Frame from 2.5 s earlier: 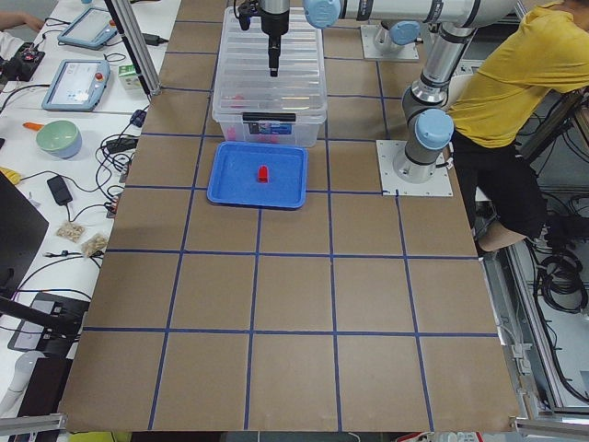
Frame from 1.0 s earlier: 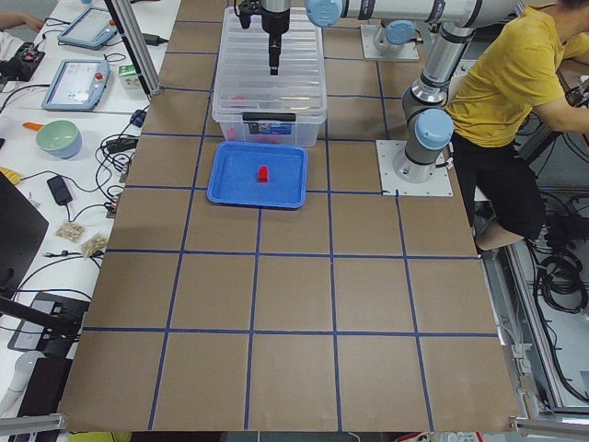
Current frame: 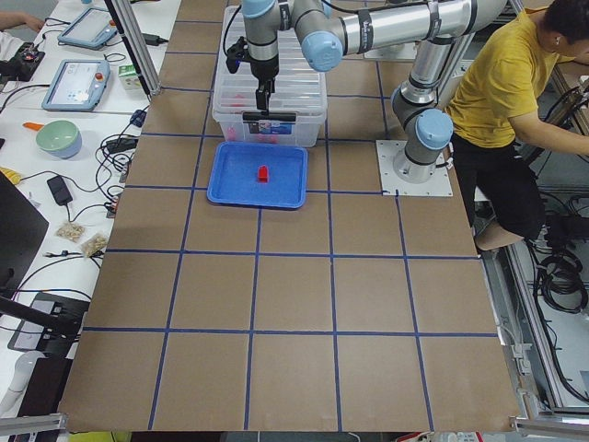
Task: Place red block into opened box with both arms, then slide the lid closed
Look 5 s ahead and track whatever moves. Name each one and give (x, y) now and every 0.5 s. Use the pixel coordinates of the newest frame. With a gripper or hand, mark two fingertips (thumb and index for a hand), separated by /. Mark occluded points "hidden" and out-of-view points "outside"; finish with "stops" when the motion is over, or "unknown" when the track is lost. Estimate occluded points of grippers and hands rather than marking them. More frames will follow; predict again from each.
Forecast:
red block: (263, 174) (263, 174) (263, 174) (263, 174) (263, 174) (263, 174) (263, 174) (261, 171) (257, 168) (254, 153) (252, 128)
clear ribbed box lid: (271, 57) (271, 51) (271, 46) (271, 40) (271, 35) (271, 32) (271, 29) stops
green-handled reacher stick: hidden hidden (585, 139) (546, 184) (503, 231) (499, 234) (495, 236) (501, 263) (511, 301) hidden hidden
hand of person in yellow on the left: outside outside (549, 130)/(554, 140) (525, 143)/(523, 153) (502, 164)/(492, 174) (506, 179)/(496, 189) (510, 195)/(500, 205) (522, 229)/(511, 238) (536, 270)/(527, 278) outside outside
hand of person in yellow on the right: outside outside outside outside (523, 135)/(525, 143) (527, 170)/(528, 178) (531, 206)/(530, 213) outside outside outside outside
robot's left gripper: (266, 115)/(272, 95) (256, 148)/(262, 124) (254, 166)/(259, 143) (258, 177)/(262, 154) (264, 184)/(265, 162) (263, 186)/(263, 164) (263, 185)/(262, 165) (259, 178)/(259, 169) (255, 165)/(254, 164) (255, 153)/(255, 151) (254, 124)/(254, 122)
robot's right gripper: (263, 17)/(263, 5) (263, 12)/(263, 1) (263, 7)/outside (264, 1)/outside outside outside outside stops

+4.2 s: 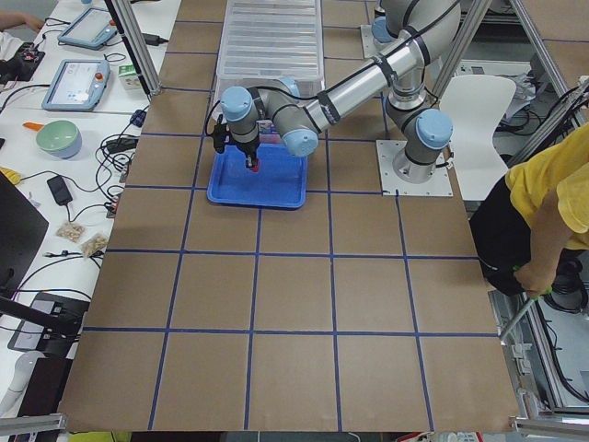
red block: (255, 166) (253, 141) (254, 121) (259, 110) (264, 100) (266, 107) (261, 109) (255, 109) (249, 110) stops
robot's left gripper: (255, 163)/(255, 161) (254, 140)/(254, 138) (254, 108)/(255, 106) (257, 91)/(257, 89) (265, 96)/(265, 94) (268, 106)/(268, 105) (267, 113)/(267, 107) (263, 113)/(264, 101) (257, 98)/(259, 79) (263, 78)/(264, 60) (264, 73)/(266, 54)

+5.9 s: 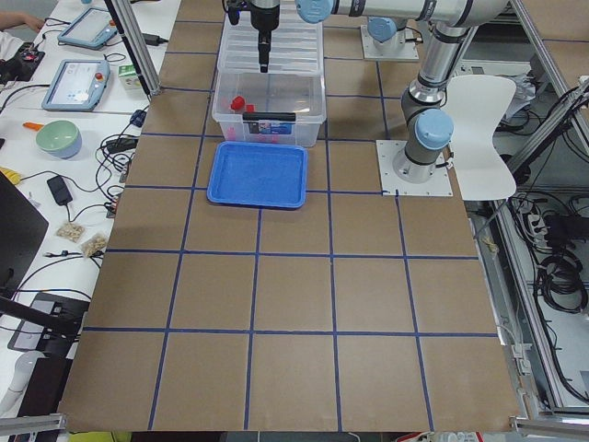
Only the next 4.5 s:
clear ribbed box lid: (271, 25) (271, 25) (271, 31) (271, 40) (271, 48) (271, 55) stops
robot's right gripper: outside outside outside outside (266, 3)/outside (265, 9)/outside (260, 1)/outside outside outside outside

